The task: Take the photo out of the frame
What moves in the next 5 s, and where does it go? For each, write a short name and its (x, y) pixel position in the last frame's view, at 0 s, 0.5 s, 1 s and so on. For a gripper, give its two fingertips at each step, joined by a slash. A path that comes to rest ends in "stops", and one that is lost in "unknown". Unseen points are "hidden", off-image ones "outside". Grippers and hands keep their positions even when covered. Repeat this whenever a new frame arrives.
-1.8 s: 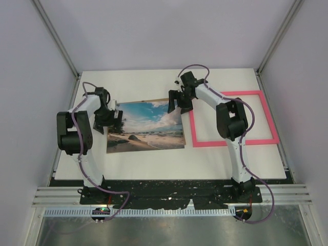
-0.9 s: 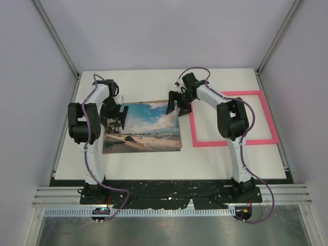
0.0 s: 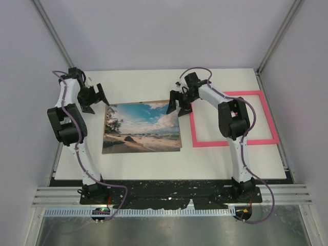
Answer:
beach photo: (141, 127) (141, 127) (140, 127) (140, 127) (140, 127) (140, 127) (141, 125) (142, 121) stops
robot's left gripper: (96, 113)/(110, 105) (98, 116)/(109, 110) (93, 117)/(93, 117) (104, 118)/(104, 118) (107, 125)/(108, 125) (108, 126)/(108, 126) (108, 126)/(108, 126) (112, 122)/(112, 122) (111, 112)/(111, 112) (99, 103)/(107, 99) (102, 107)/(115, 100)
robot's right gripper: (167, 114)/(178, 116) (168, 113)/(178, 114) (170, 111)/(181, 110) (171, 114)/(182, 114) (163, 126)/(171, 118) (160, 151)/(162, 137) (161, 145)/(164, 130) (169, 137)/(174, 123) (172, 134)/(178, 121) (170, 129)/(177, 117) (169, 128)/(177, 117)

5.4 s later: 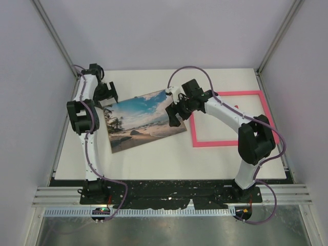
beach photo: (142, 119) (142, 119) (142, 119) (142, 120) (140, 120) (138, 121) stops
brown backing board: (142, 119) (142, 119) (142, 119) (142, 120) (140, 120) (138, 121) stops
robot's left gripper: (103, 108)/(118, 102) (106, 110)/(121, 107) (107, 110)/(122, 107) (107, 110)/(122, 107) (108, 111)/(123, 107) (108, 110)/(123, 107) (108, 110)/(123, 107) (105, 110)/(120, 106) (90, 124)/(105, 118) (83, 128)/(97, 123) (70, 148)/(84, 145)
robot's right gripper: (171, 125)/(180, 115) (173, 118)/(182, 111) (174, 110)/(183, 108) (170, 107)/(179, 108) (168, 107)/(176, 110) (168, 105)/(173, 111) (169, 103)/(170, 109) (167, 97)/(170, 102) (168, 103)/(172, 107) stops

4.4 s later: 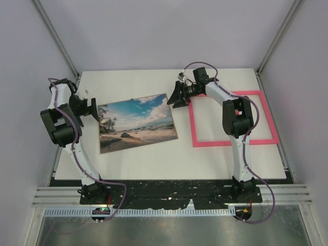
robot's left gripper: (84, 126)/(99, 121) (70, 141)/(83, 136) (70, 148)/(85, 147) (70, 141)/(84, 139) (82, 136)/(92, 138) (92, 132)/(101, 135) (93, 124)/(101, 127) (98, 126)/(106, 126) (101, 127)/(109, 126) stops
robot's right gripper: (167, 104)/(172, 107) (167, 106)/(173, 108) (166, 105)/(172, 107) (166, 105)/(173, 107) (167, 104)/(174, 106) (172, 104)/(180, 106) (175, 105)/(184, 107) (175, 107)/(184, 109) (173, 108)/(182, 111) (168, 111)/(177, 113) (166, 110)/(173, 115)

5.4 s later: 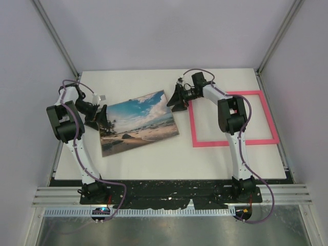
beach photo: (136, 121) (135, 121) (134, 121) (147, 118) (160, 116) (174, 117) (185, 116) (185, 115) (184, 114) stops
brown backing board: (136, 121) (135, 121) (134, 121) (147, 118) (160, 116) (174, 117) (185, 116) (185, 115) (184, 114) stops
robot's left gripper: (100, 129)/(110, 128) (100, 130)/(109, 128) (100, 131)/(110, 129) (104, 131)/(113, 128) (113, 110)/(121, 108) (141, 111)/(150, 108) (142, 121)/(152, 117) (142, 124)/(153, 120) (146, 126)/(157, 122) (147, 126)/(157, 123) (150, 122)/(159, 120)
robot's right gripper: (166, 106)/(170, 111) (161, 111)/(164, 112) (158, 110)/(161, 111) (162, 111)/(162, 112) (184, 109)/(185, 109) (209, 113)/(210, 114) (210, 114)/(213, 117) (211, 113)/(215, 116) (211, 107)/(213, 109) (209, 104)/(211, 106) (209, 103)/(210, 105)

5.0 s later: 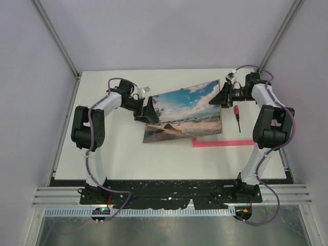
robot's left gripper: (150, 122)/(159, 120) (144, 122)/(155, 120) (138, 122)/(149, 118) (142, 121)/(152, 116) (146, 122)/(156, 118) (148, 123)/(158, 119) (148, 120)/(158, 117) (147, 119)/(158, 117) (148, 120)/(158, 118) (150, 123)/(160, 120) (151, 123)/(161, 120)
robot's right gripper: (209, 103)/(210, 105) (210, 107)/(210, 108) (210, 105)/(210, 105) (214, 103)/(214, 103) (214, 103)/(214, 103) (210, 102)/(211, 105) (208, 104)/(210, 107) (207, 105)/(210, 109) (209, 108)/(213, 111) (210, 110)/(215, 113) (209, 111)/(215, 114)

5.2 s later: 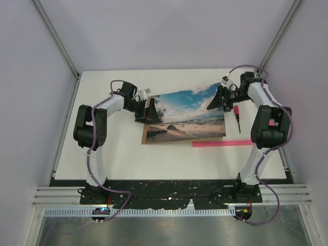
robot's right gripper: (207, 109)/(212, 112) (210, 103)/(212, 108) (214, 102)/(216, 106) (211, 104)/(213, 108) (210, 104)/(212, 108) (213, 102)/(214, 106) (214, 103)/(216, 106) (210, 104)/(214, 105) (208, 101)/(211, 103) (208, 99)/(210, 101) (212, 97)/(213, 99)

